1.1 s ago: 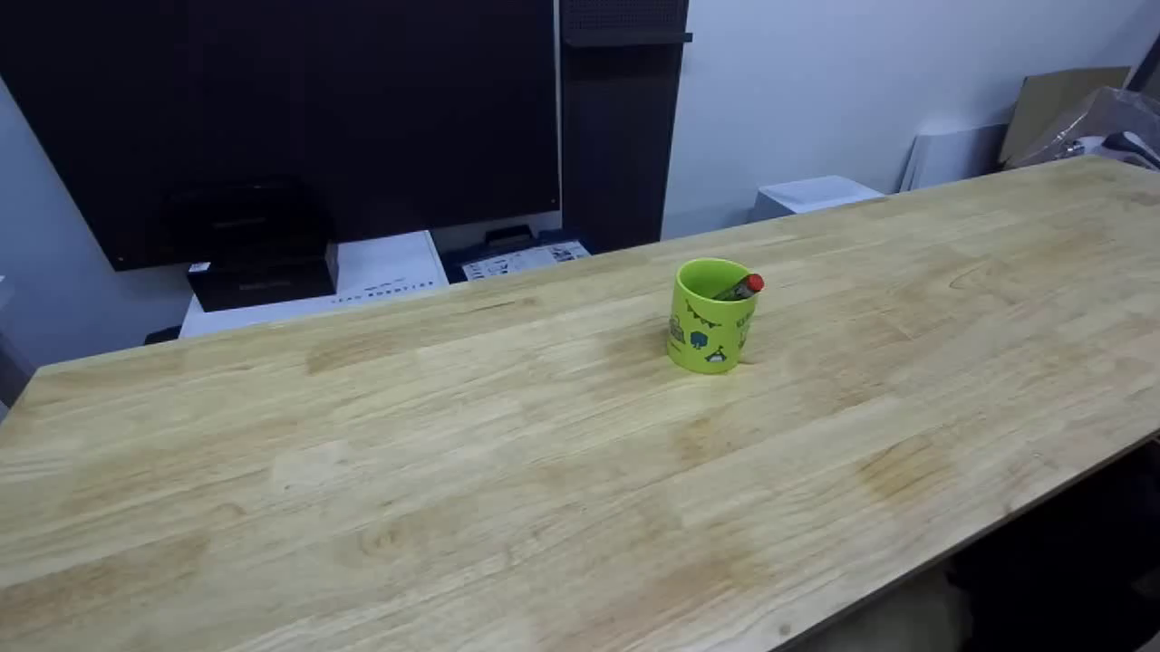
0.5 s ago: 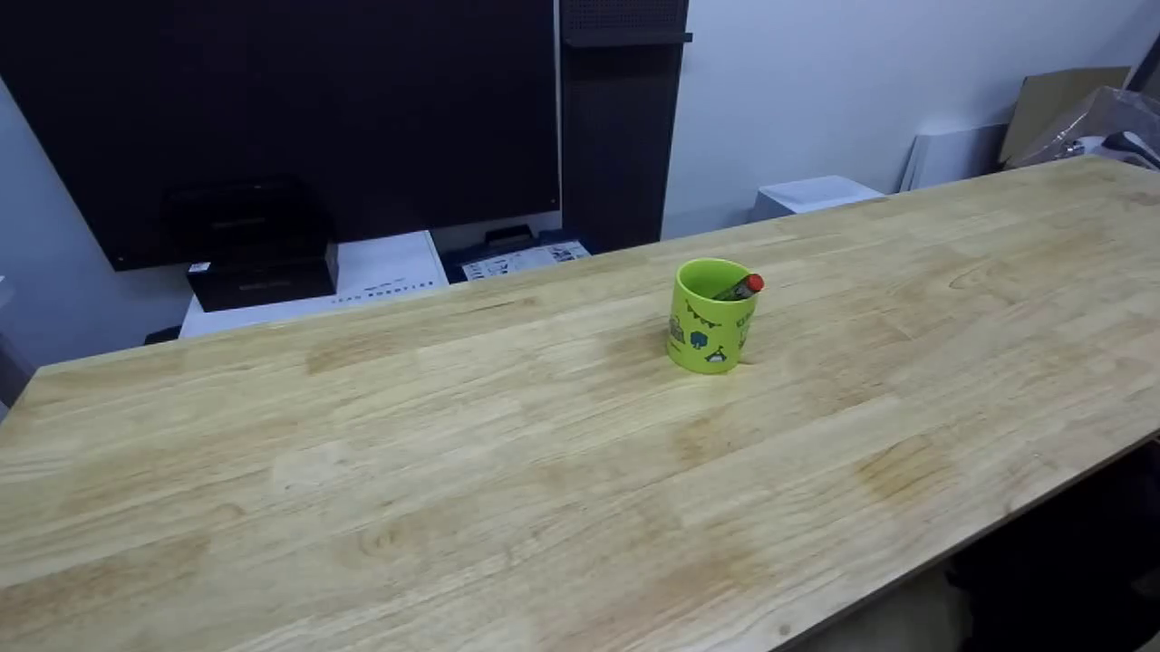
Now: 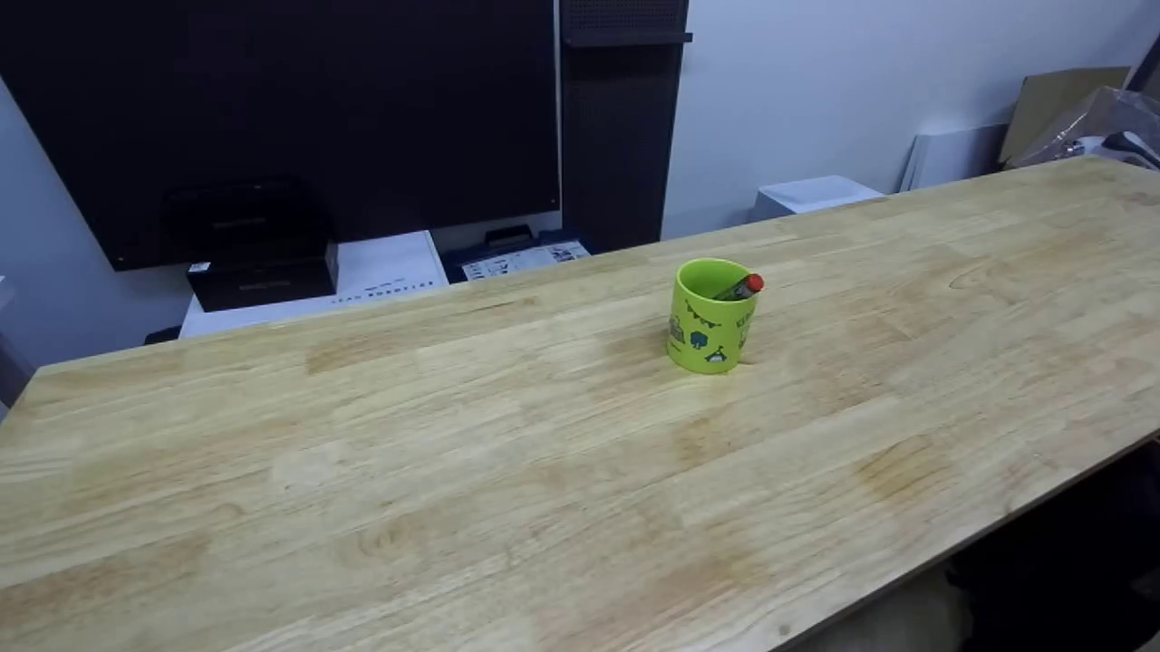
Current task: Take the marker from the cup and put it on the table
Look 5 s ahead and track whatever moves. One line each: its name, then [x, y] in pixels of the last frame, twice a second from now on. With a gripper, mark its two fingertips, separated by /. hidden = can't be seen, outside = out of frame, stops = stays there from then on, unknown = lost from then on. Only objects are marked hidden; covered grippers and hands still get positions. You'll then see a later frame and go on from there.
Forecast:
gripper: outside [1031, 2]/[982, 16] [915, 163]/[870, 193] [891, 167]/[843, 197] [813, 237]/[763, 274] [759, 254]/[711, 291] [734, 269]/[711, 286] [749, 260]/[745, 263] [779, 244]/[746, 266] [797, 253]/[736, 285] [803, 263]/[743, 294]

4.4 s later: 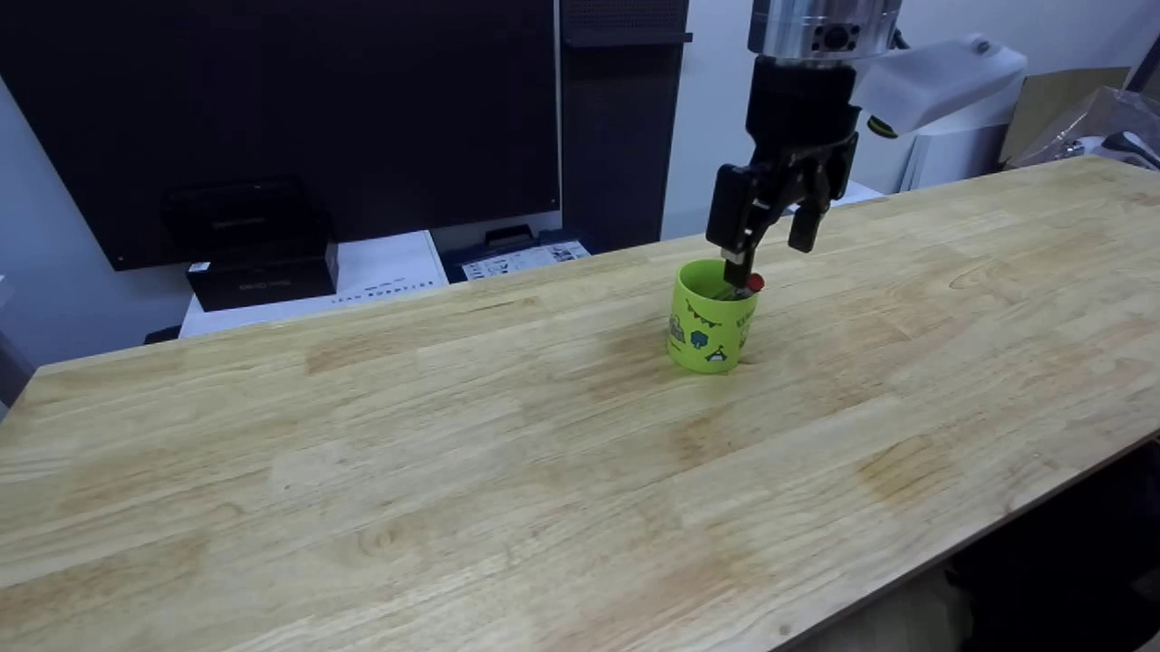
marker with red cap: [720, 304] [720, 304] [720, 304] [720, 304] [719, 300] [722, 280] [786, 220] [849, 160] [868, 181] [865, 242] [843, 277]
gripper: [795, 249]/[737, 282] [802, 262]/[741, 293] [805, 278]/[752, 308] [777, 291]/[754, 304] [767, 290]/[756, 297] [760, 261]/[749, 269] [764, 171]/[752, 179] [877, 86]/[863, 92] [961, 109]/[944, 111] [922, 204]/[905, 204] [879, 243]/[862, 243]

